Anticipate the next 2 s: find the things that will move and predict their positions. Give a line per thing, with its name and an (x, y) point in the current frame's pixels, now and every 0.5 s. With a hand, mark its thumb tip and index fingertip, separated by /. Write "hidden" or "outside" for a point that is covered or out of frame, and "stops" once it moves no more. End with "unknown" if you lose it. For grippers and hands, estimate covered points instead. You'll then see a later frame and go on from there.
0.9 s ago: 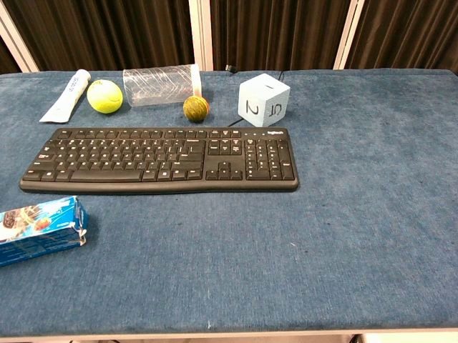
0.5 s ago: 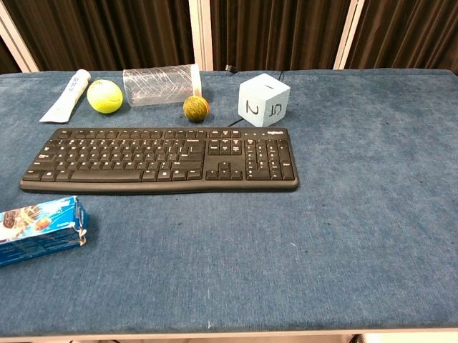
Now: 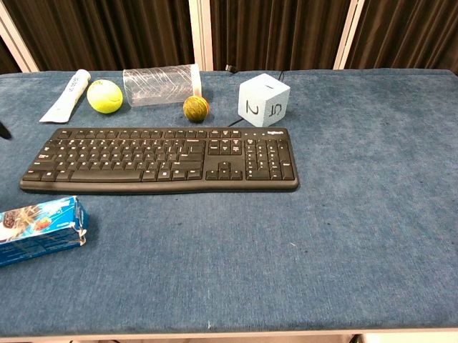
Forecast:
left robot hand: (0, 141)/(9, 137) (19, 158)/(51, 159) (28, 170)/(69, 174) (15, 146)/(56, 141) outside

